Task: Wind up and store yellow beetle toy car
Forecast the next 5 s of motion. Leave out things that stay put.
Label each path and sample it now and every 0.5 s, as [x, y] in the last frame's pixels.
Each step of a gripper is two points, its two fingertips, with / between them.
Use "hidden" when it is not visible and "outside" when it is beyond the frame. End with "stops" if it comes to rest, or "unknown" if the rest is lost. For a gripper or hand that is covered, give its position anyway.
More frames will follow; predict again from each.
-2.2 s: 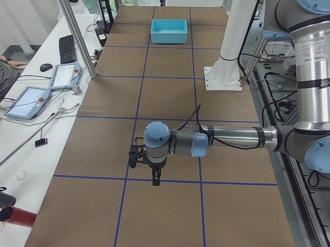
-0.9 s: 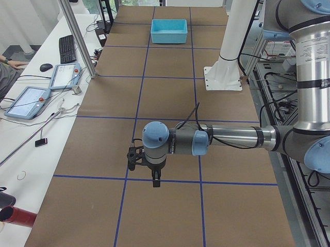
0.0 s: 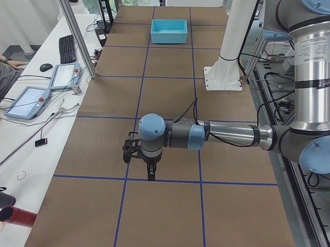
robot's left gripper: [151, 177]/[152, 158] [144, 148]/[150, 132] [150, 120]/[162, 111] [151, 113]/[166, 111] [155, 116]/[170, 115] [154, 121]/[168, 121] [154, 124]/[168, 124] [154, 128]/[168, 128] [153, 129]/[167, 129] [153, 130]/[166, 130] [153, 131]/[165, 131]

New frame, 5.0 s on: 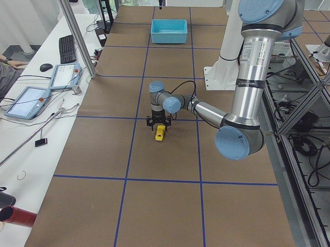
yellow beetle toy car: [160, 133] [161, 131] [161, 129] [161, 127] [161, 126] [161, 126] [161, 126] [161, 126] [161, 127] stops
robot's left gripper: [153, 131]/[166, 131] [160, 131]/[160, 131] [161, 127]/[161, 127] [161, 125]/[161, 125] [160, 124]/[160, 124] [160, 123]/[160, 123] [160, 123]/[160, 123] [161, 124]/[161, 124] stops

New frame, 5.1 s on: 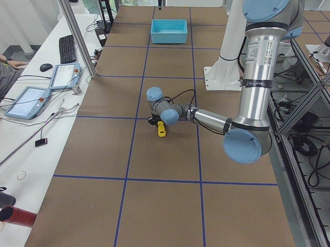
yellow beetle toy car: [161, 129] [162, 130] [162, 133] [163, 136] [163, 138] [163, 140] [163, 141] [163, 129] [163, 118] [161, 95] [160, 76]
robot's left gripper: [161, 127]/[161, 127] [161, 128]/[161, 128] [162, 130]/[162, 130] [163, 133]/[163, 133] [162, 136]/[162, 136] [162, 137]/[162, 137] [164, 139]/[164, 139] [165, 141]/[166, 141] [159, 143]/[173, 140] [158, 141]/[172, 139] [156, 139]/[170, 135]

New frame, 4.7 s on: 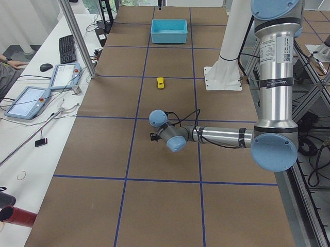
yellow beetle toy car: [160, 83] [160, 71] [159, 67] stops
robot's left gripper: [158, 141]/[172, 138] [153, 138]/[167, 132] [146, 146]/[156, 135] [141, 157]/[148, 142] [145, 171]/[147, 154] [153, 181]/[153, 163] stops
robot's right gripper: [162, 13]/[163, 9] [162, 13]/[163, 9] [162, 13]/[162, 9] [158, 14]/[157, 10] [154, 20]/[152, 15] [154, 27]/[150, 24] [157, 35]/[152, 31] [160, 43]/[153, 40] [166, 56]/[157, 54] [163, 60]/[153, 58] [165, 65]/[155, 63]

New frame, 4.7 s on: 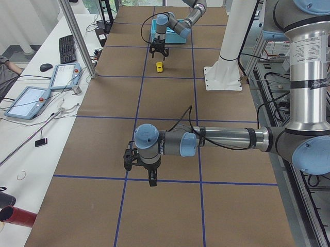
yellow beetle toy car: [159, 67] [159, 67] [159, 67] [159, 67] [159, 67] [160, 60] [162, 45] [165, 37] [169, 28] hidden hidden
robot's right gripper: [163, 62]/[153, 60] [165, 66]/[155, 64] [165, 67]/[155, 65] [164, 68]/[153, 65] [162, 69]/[155, 67] [162, 64]/[157, 63] [167, 42]/[162, 40] [176, 22]/[171, 22] [174, 27]/[170, 26] [171, 31]/[167, 31] [171, 35]/[167, 35]

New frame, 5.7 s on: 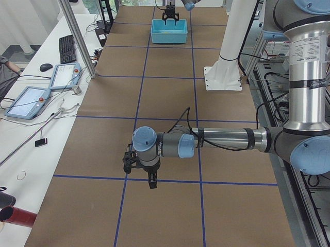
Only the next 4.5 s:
robot's right gripper: [177, 28]/[167, 28] [180, 12]/[173, 10] [176, 2]/outside [174, 0]/outside [172, 2]/outside [171, 2]/outside stops

